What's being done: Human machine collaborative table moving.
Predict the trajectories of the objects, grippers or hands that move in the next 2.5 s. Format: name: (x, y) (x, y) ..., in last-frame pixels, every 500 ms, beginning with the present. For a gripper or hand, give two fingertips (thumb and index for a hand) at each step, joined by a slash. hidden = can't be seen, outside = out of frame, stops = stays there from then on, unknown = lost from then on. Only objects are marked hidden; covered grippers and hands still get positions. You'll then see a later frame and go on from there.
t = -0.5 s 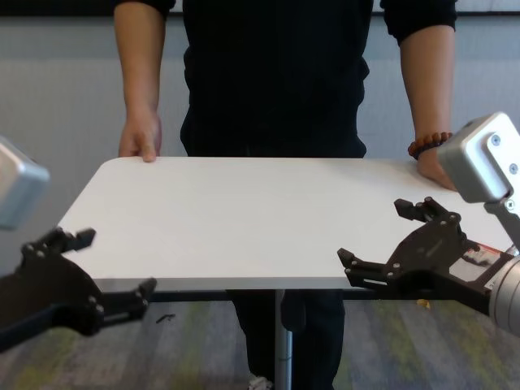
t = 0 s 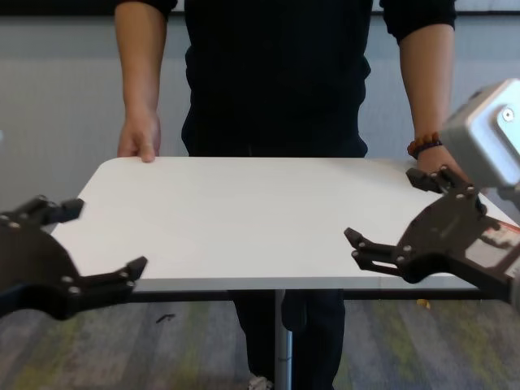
left gripper: (83, 205)/(145, 260) (63, 174)/(131, 234) (43, 143)/(116, 209) (29, 123)/(104, 190) stops
right gripper: (407, 173)/(345, 232) (402, 147)/(338, 213) (398, 121)/(331, 194) (409, 101)/(336, 177) stops
hand on the left: (148, 159)/(124, 167) (133, 161)/(123, 169) (117, 162)/(121, 172) (97, 170)/(112, 175) (95, 170)/(101, 177) (93, 171)/(94, 180)

